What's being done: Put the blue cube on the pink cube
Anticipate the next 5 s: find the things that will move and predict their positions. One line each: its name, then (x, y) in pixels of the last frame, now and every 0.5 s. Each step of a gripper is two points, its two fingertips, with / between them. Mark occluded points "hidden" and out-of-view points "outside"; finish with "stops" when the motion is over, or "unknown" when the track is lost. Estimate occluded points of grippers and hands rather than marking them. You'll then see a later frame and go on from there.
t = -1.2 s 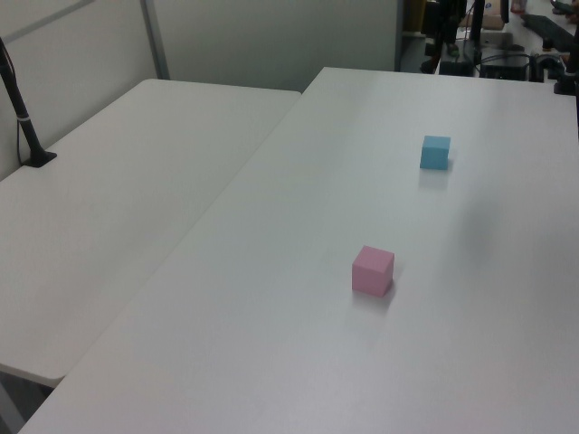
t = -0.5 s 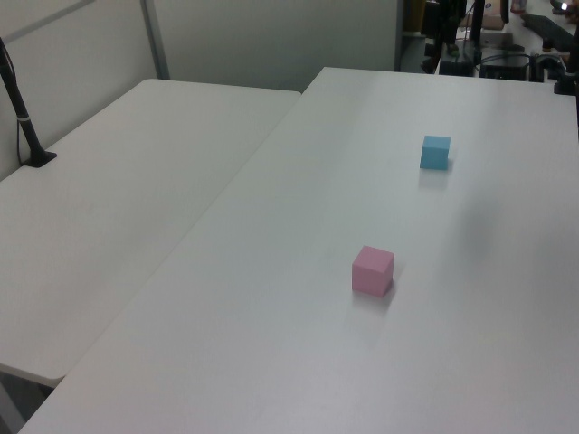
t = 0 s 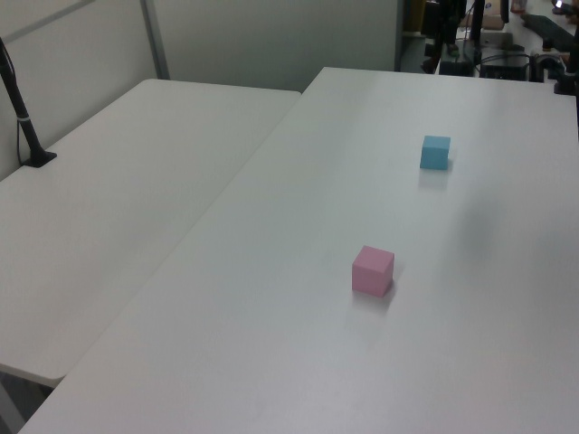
blue cube: (435, 153) (435, 153) (435, 153) (435, 153) (435, 153) (435, 152) (424, 142) (401, 175) (378, 223) (373, 242) (373, 246)
black robot gripper: outside outside (449, 59)/(458, 42) (448, 112)/(456, 93) (442, 145)/(449, 124) (437, 160)/(441, 142) (426, 150)/(430, 135) (403, 185)/(410, 166) (379, 233)/(387, 213) (374, 252)/(382, 232) (370, 254)/(385, 227)

